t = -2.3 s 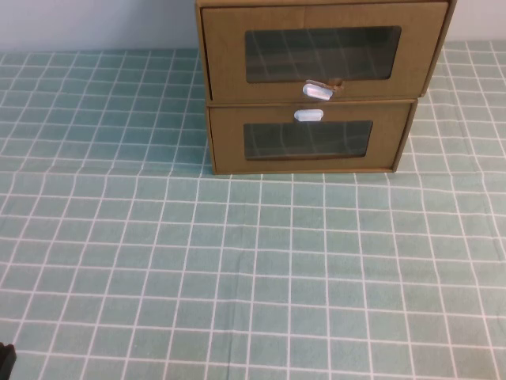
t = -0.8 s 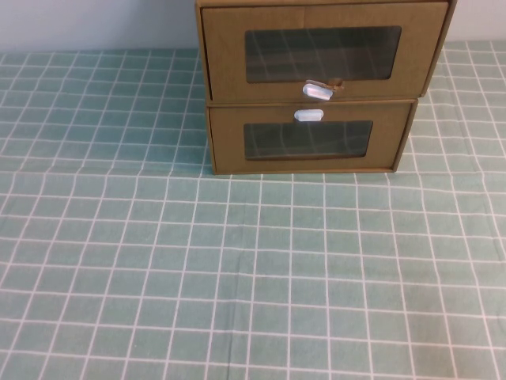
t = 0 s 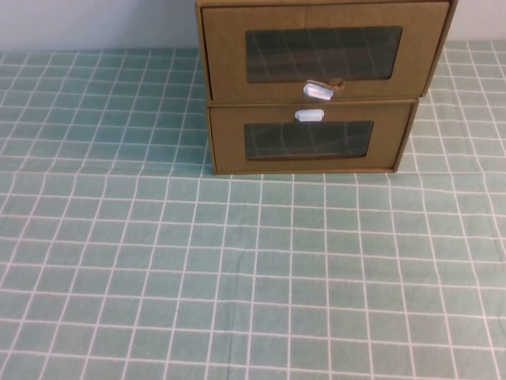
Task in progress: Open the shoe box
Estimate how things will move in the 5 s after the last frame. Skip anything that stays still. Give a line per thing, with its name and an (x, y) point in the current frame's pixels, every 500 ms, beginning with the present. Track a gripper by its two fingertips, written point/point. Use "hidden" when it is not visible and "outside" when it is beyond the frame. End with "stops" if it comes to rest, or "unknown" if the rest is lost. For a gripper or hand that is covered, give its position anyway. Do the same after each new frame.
brown cardboard shoe box drawer with window: (322, 51) (322, 51) (322, 51) (322, 51) (322, 52) (322, 62) stops
right gripper: outside outside outside outside (476, 162)/(472, 108) (359, 142)/(375, 96) (311, 129)/(334, 90) (317, 123)/(344, 86) (313, 119)/(335, 89) (306, 114)/(322, 92) (309, 107)/(318, 95)

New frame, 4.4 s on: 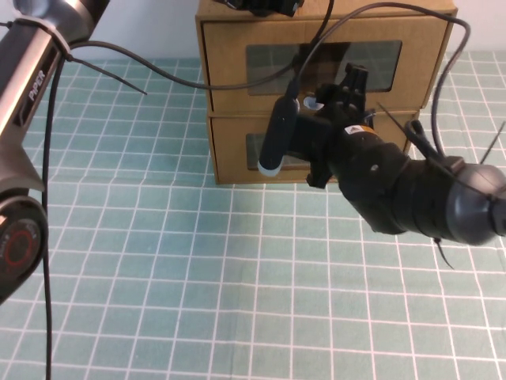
brown cardboard shoe box drawer with window: (322, 63) (321, 63) (320, 67) (320, 76) (325, 99) (332, 120) (319, 123) (323, 121) stops
left gripper: (261, 13)/(291, 14) (258, 13)/(288, 13) (255, 11)/(284, 10) (251, 9)/(281, 5) (251, 8)/(281, 5) (251, 8)/(281, 4) (247, 5)/(277, 1) outside outside outside (1, 249)/(9, 251)
right gripper: (306, 116)/(323, 92) (308, 109)/(319, 94) (307, 113)/(316, 102) (304, 132)/(314, 121) (307, 179)/(317, 170) (308, 224)/(319, 216) (278, 241)/(296, 219) (253, 198)/(266, 170) outside outside outside

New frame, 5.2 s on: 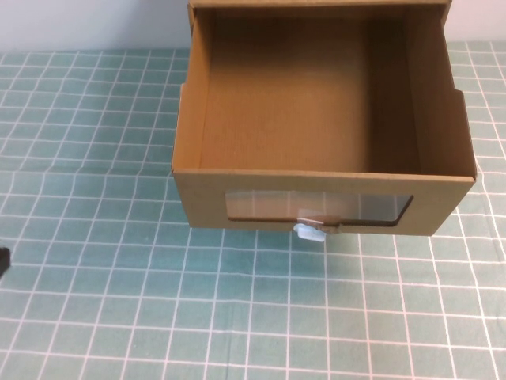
left gripper: (1, 249)/(9, 251) (5, 262)/(17, 267) (6, 295)/(19, 300) (3, 344)/(15, 347) stops

